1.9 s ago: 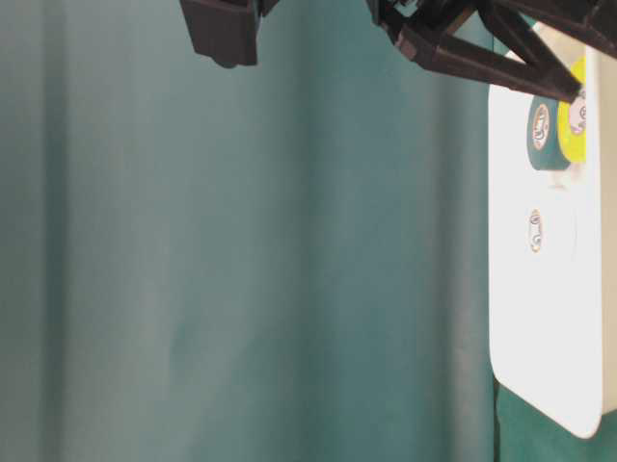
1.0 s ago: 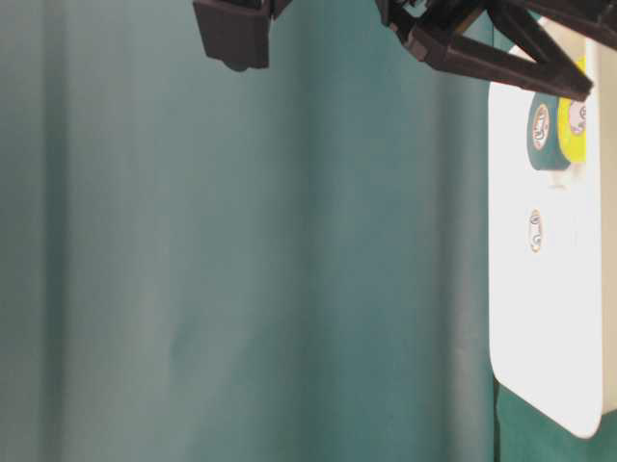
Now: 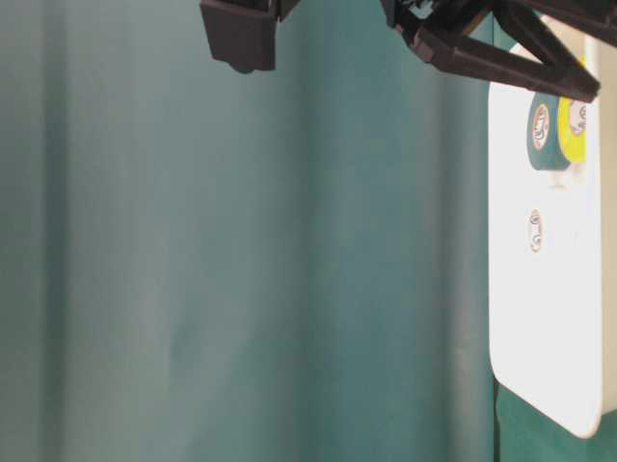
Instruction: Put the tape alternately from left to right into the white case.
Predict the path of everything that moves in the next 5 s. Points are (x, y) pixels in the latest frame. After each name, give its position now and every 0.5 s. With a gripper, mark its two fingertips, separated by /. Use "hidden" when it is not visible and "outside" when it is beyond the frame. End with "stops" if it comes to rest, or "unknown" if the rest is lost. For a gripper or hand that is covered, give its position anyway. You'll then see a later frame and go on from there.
red tape roll: hidden hidden hidden hidden (592, 460) (541, 435) (516, 393) (516, 341) (528, 330) (528, 329) (556, 319)
left gripper: outside outside outside outside outside (509, 422)/(497, 416) (508, 390)/(498, 386) (510, 339)/(501, 338) (523, 328)/(513, 327) (523, 327)/(514, 326) (534, 330)/(512, 331)

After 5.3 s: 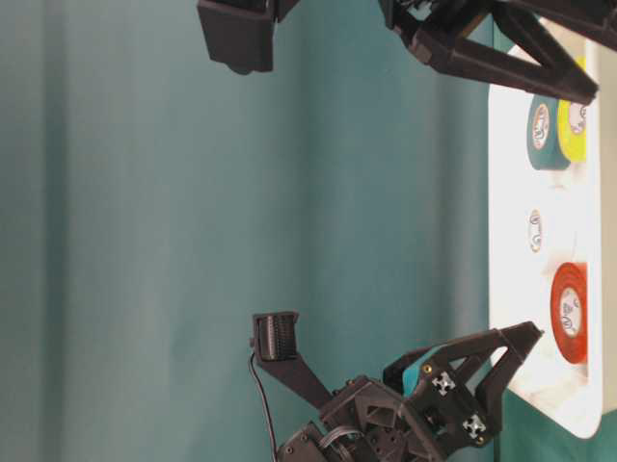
left gripper: (542, 331)/(510, 334) (542, 326)/(502, 327) (564, 356)/(535, 342) (593, 396)/(580, 364) (615, 428)/(615, 382) stops
right gripper: (596, 95)/(615, 53) (596, 95)/(615, 53) (596, 95)/(615, 53) (596, 95)/(615, 53) (596, 95)/(615, 52) (599, 93)/(615, 50) (613, 62)/(615, 15) (615, 48)/(615, 1) outside outside outside

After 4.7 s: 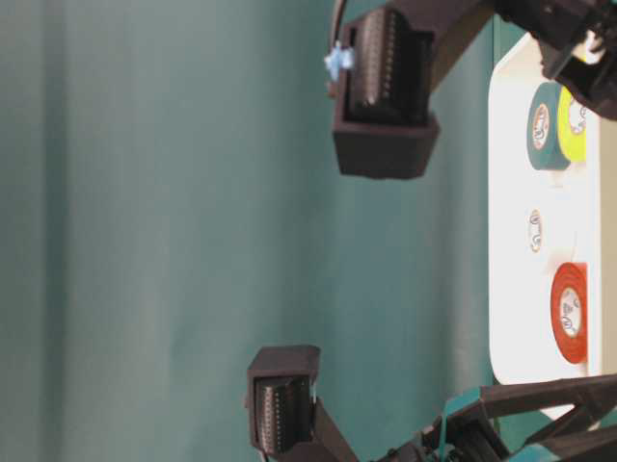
blue tape roll: hidden hidden hidden hidden hidden hidden (606, 227) (559, 231) (529, 219) (519, 212) (559, 205)
right gripper: outside outside outside outside outside (615, 197)/(615, 197) (603, 223)/(607, 223) (533, 229)/(548, 232) (508, 219)/(520, 220) (500, 212)/(511, 213) (509, 212)/(523, 214)

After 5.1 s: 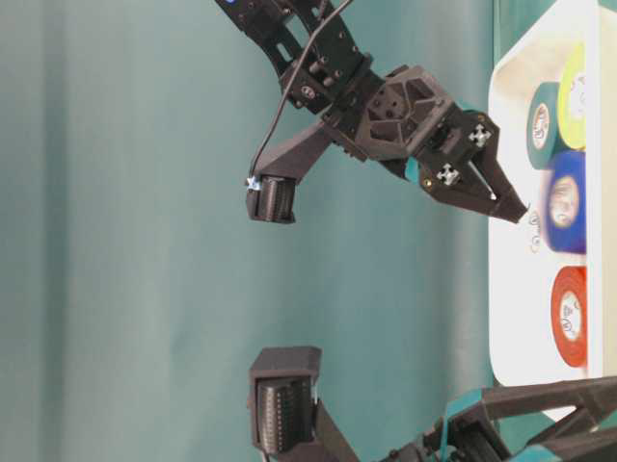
left gripper: (615, 428)/(615, 384) (615, 428)/(615, 384) (615, 428)/(615, 384) (615, 428)/(615, 384) (615, 421)/(615, 377) (615, 377)/(615, 336) (615, 332)/(615, 295) outside outside outside outside
right gripper: (511, 212)/(526, 215) (521, 204)/(537, 208) (520, 191)/(570, 196) (561, 160)/(615, 146) (590, 148)/(615, 121) (595, 126)/(615, 94) (600, 103)/(615, 67) (606, 89)/(615, 50) (612, 82)/(615, 41) (615, 81)/(615, 38) (615, 80)/(615, 38)

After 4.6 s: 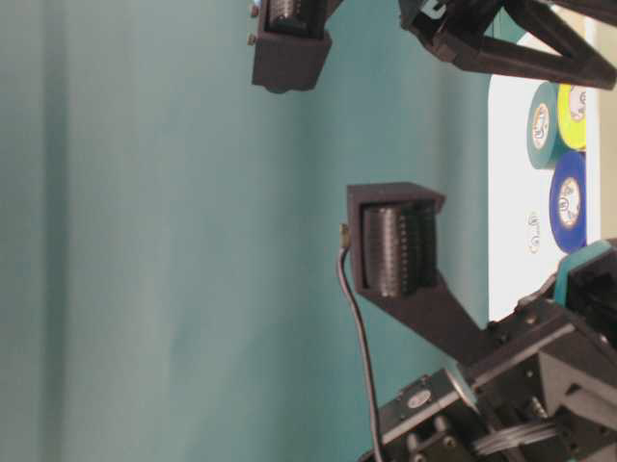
black tape roll: hidden hidden hidden hidden hidden (556, 338) (531, 340) (494, 338) (489, 329) (507, 321) (525, 319)
left gripper: outside outside outside outside (613, 301)/(603, 278) (602, 333)/(565, 321) (567, 342)/(524, 339) (523, 333)/(489, 336) (517, 321)/(486, 326) (529, 314)/(497, 318) (536, 313)/(503, 318)

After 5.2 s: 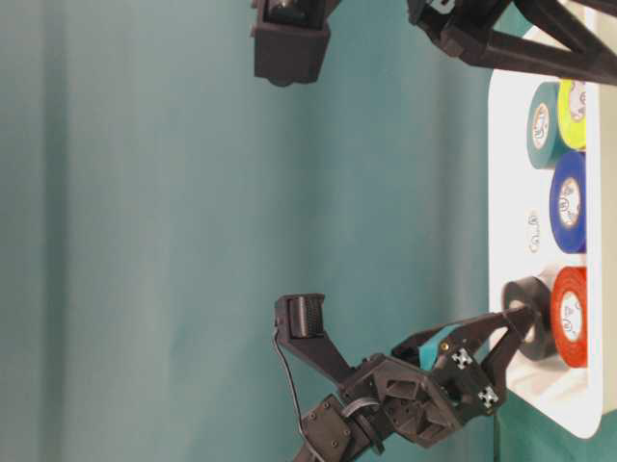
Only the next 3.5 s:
black tape roll: (530, 319) (539, 318) stops
left gripper: (538, 313)/(505, 318) (535, 318)/(500, 319) (537, 336)/(499, 330) (569, 375)/(525, 358) (610, 409)/(569, 385) (615, 425)/(572, 398) (584, 448)/(546, 427) (564, 460)/(531, 447)
right gripper: (615, 77)/(615, 35) (615, 77)/(615, 35) (615, 77)/(615, 35) (615, 77)/(615, 35) (615, 77)/(615, 35) (615, 76)/(615, 33) (573, 45)/(606, 13) (544, 25)/(598, 0)

